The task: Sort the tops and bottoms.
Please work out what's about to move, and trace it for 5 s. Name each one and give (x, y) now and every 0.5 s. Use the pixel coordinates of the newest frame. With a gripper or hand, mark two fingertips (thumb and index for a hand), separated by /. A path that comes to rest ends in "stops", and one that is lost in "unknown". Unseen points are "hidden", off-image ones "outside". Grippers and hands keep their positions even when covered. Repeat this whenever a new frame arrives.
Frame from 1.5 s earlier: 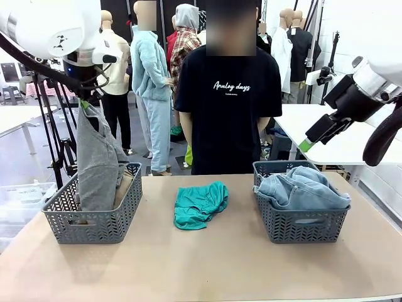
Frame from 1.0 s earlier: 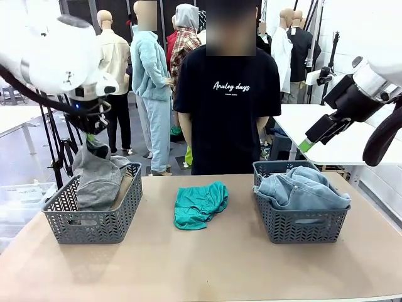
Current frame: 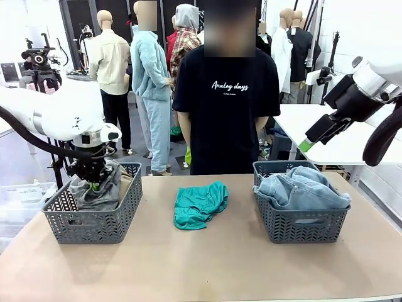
robot's left gripper: (95, 191)/(95, 191) (96, 179)/(91, 178) (106, 166)/(89, 162) (113, 162)/(87, 155) (113, 163)/(87, 157) (113, 163)/(87, 157) (113, 163)/(87, 157) (113, 163)/(87, 157) (122, 168)/(96, 158) (92, 145)/(70, 135) (102, 159)/(85, 150)

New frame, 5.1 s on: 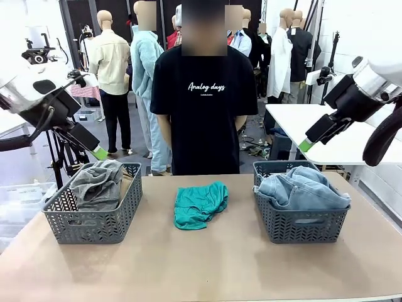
robot's right gripper: (321, 143)/(302, 149) (321, 143)/(302, 149) (316, 140)/(297, 147) (248, 124)/(232, 132) (221, 147)/(207, 160) (220, 152)/(205, 165) (216, 177)/(203, 190) (208, 193)/(196, 206) (209, 196)/(198, 209) (209, 202)/(199, 216) (207, 202)/(197, 217)

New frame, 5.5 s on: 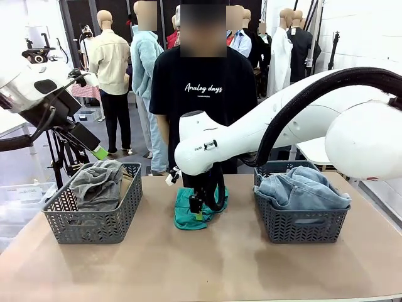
teal garment: (200, 205) (200, 206) (202, 189) (203, 172) (204, 157) (206, 152) stops
human hand: outside outside outside outside outside outside outside outside outside (144, 163)/(139, 167) (82, 118)/(75, 121)
robot's right gripper: (207, 205)/(198, 218) (206, 212)/(202, 218) (204, 213)/(204, 215) (202, 183)/(201, 185) (211, 132)/(209, 134) stops

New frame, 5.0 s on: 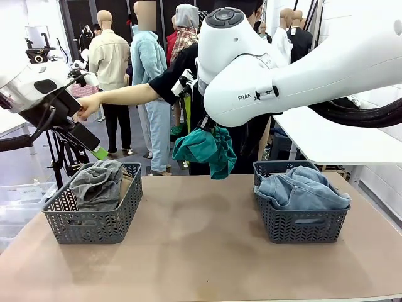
teal garment: (206, 150) (206, 150) (206, 150) (206, 150) (203, 149) (188, 140) (153, 126) (112, 135) (93, 145) (90, 158) (91, 178)
human hand: (82, 118)/(75, 121) (102, 126)/(97, 136) (106, 131)/(102, 142) (108, 131)/(104, 143) (109, 131)/(105, 142) (107, 129)/(103, 140) (107, 128)/(102, 137) (100, 121)/(95, 128) outside outside outside
robot's left gripper: (103, 156)/(85, 148) (103, 156)/(85, 148) (103, 156)/(85, 148) (101, 155)/(83, 147) (57, 141)/(39, 132) (42, 135)/(23, 126) stops
robot's right gripper: (212, 129)/(210, 131) (212, 129)/(210, 131) (212, 129)/(210, 131) (212, 129)/(210, 131) (212, 129)/(210, 131) (204, 126)/(202, 128) (159, 100)/(158, 103) (116, 110)/(115, 112) (97, 130)/(96, 132) (98, 131)/(97, 133) (103, 164)/(102, 166)

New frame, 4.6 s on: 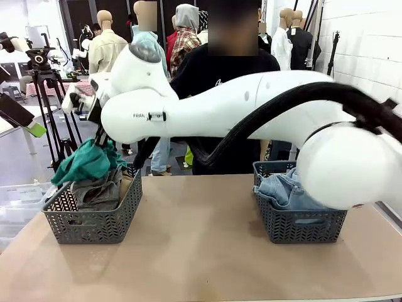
teal garment: (89, 164) (91, 182) (91, 189) (91, 188) (90, 187) (91, 190) stops
robot's right gripper: (98, 139)/(97, 141) (104, 168)/(104, 170) (106, 190)/(105, 192) (107, 186)/(106, 188) (104, 163)/(100, 173) (108, 145)/(98, 164) (113, 139)/(101, 156) stops

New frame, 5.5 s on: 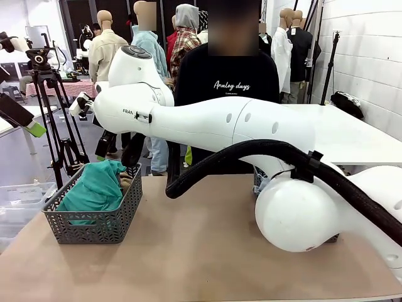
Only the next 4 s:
robot's right gripper: (113, 139)/(101, 156) (113, 139)/(101, 156) (121, 133)/(109, 149) (149, 115)/(135, 128) (208, 142)/(196, 154) (257, 183)/(243, 199) (249, 190)/(234, 208) stops

